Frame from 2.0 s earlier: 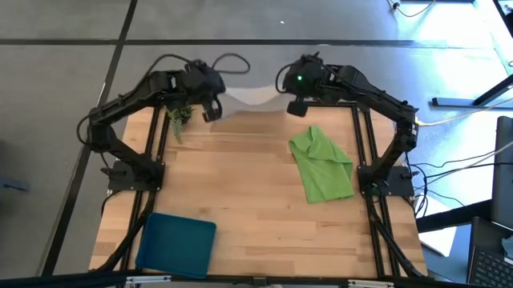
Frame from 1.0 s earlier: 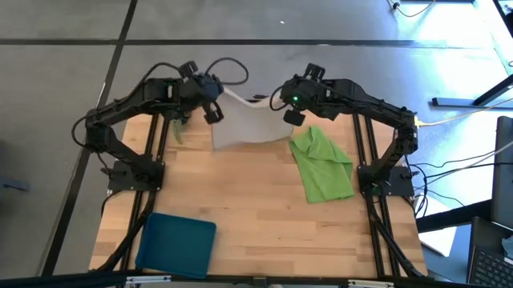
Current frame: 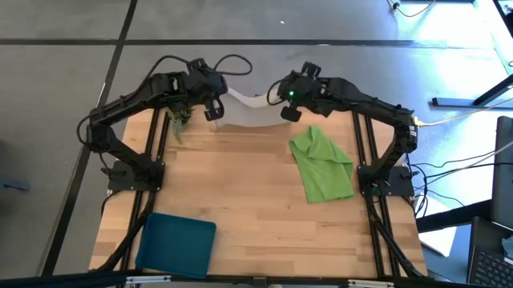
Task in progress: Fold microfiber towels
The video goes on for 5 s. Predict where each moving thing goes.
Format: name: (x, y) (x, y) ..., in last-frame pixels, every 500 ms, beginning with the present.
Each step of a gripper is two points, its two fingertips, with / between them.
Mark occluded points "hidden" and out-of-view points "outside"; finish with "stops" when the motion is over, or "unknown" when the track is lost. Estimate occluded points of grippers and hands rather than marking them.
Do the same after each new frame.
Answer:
grey microfiber towel: (252, 110) (253, 122) (253, 138) (251, 156) (250, 168) (250, 170) (250, 165) (251, 161) stops
robot's left gripper: (218, 86)/(218, 86) (221, 105)/(221, 105) (220, 138)/(220, 138) (218, 175)/(218, 175) (213, 200)/(213, 200) (212, 202)/(212, 202) (212, 178)/(212, 178) (211, 162)/(211, 162) (211, 153)/(211, 153) (213, 146)/(215, 148) (213, 148)/(215, 151)
robot's right gripper: (291, 87)/(291, 87) (293, 99)/(293, 99) (295, 125)/(295, 125) (293, 155)/(293, 155) (292, 184)/(292, 184) (289, 187)/(289, 187) (285, 161)/(285, 161) (282, 145)/(282, 145) (282, 138)/(282, 138) (282, 140)/(283, 136) (276, 149)/(278, 140)

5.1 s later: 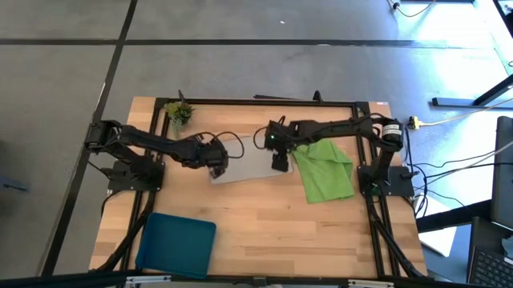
robot's left gripper: (214, 152)/(216, 155) (216, 160)/(217, 164) (215, 173)/(216, 177) (223, 178)/(223, 182) (210, 166)/(211, 170) (211, 175)/(213, 178) (216, 181)/(217, 185) (219, 174)/(220, 178) (213, 177)/(215, 181) (216, 179)/(217, 183) (222, 173)/(223, 177)
robot's right gripper: (273, 158)/(275, 150) (275, 169)/(276, 161) (277, 159)/(279, 152) (274, 150)/(276, 142) (267, 166)/(268, 158) (267, 154)/(269, 146) (267, 146)/(269, 139) (262, 156)/(263, 148) (262, 166)/(263, 158) (262, 158)/(263, 150) (267, 171)/(265, 162)

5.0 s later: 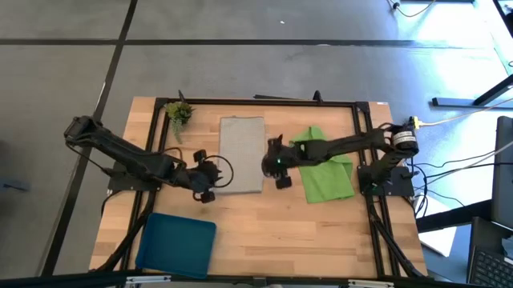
grey microfiber towel: (241, 155) (241, 155) (241, 153) (241, 151) (241, 147) (242, 142) (242, 138) (242, 138) (242, 138) (242, 138) (242, 151)
robot's right gripper: (267, 171)/(265, 162) (261, 194)/(257, 186) (261, 191)/(258, 185) (255, 180)/(255, 179) (249, 152)/(249, 151) (259, 131)/(259, 131) (260, 135)/(261, 131) (257, 145)/(259, 136) (256, 160)/(256, 151) (261, 160)/(261, 151) (263, 177)/(262, 168)

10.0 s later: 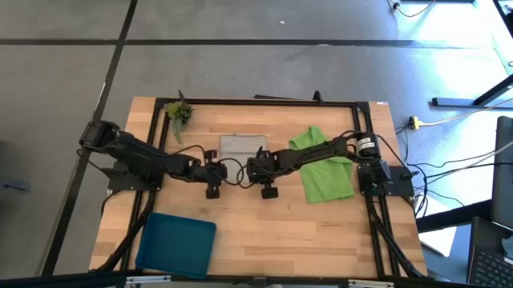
grey microfiber towel: (243, 159) (247, 160) (245, 158) (242, 157) (239, 155) (236, 154) (236, 151) (239, 145) stops
robot's left gripper: (225, 172)/(226, 177) (225, 176)/(225, 181) (226, 177)/(225, 182) (226, 177)/(226, 182) (226, 178)/(226, 183) (226, 178)/(225, 183) (227, 175)/(227, 180) (232, 170)/(233, 175) (236, 165)/(237, 170) (235, 165)/(237, 170) (234, 169)/(234, 169)
robot's right gripper: (261, 178)/(261, 177) (264, 180)/(264, 179) (262, 172)/(262, 172) (257, 161)/(257, 160) (253, 154)/(253, 153) (252, 150)/(252, 150) stops

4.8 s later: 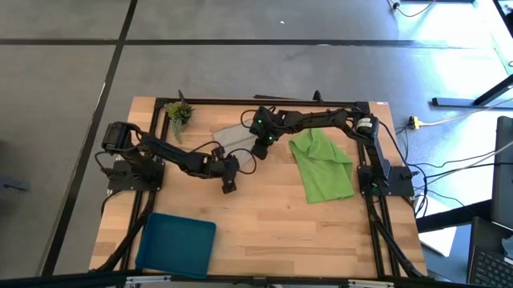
grey microfiber towel: (239, 145) (239, 148) (239, 150) (239, 150) (240, 150) (240, 149) (240, 149) (241, 148) (241, 148) (243, 153) (245, 160)
robot's left gripper: (235, 167)/(236, 171) (231, 172)/(231, 172) (230, 165)/(230, 165) (228, 154)/(228, 154) (227, 156)/(227, 156) (226, 157)/(226, 157) (226, 158)/(226, 158) (226, 158)/(226, 158) (226, 158)/(226, 158) (228, 162)/(228, 162) (229, 175)/(229, 175)
robot's right gripper: (254, 148)/(254, 148) (258, 154)/(258, 153) (258, 163)/(258, 162) (258, 164)/(258, 163) (258, 164)/(258, 163) (259, 156)/(259, 155) (260, 149)/(260, 148) (258, 150)/(261, 145) (260, 148)/(263, 142) (258, 164)/(259, 157) (260, 177)/(261, 169)

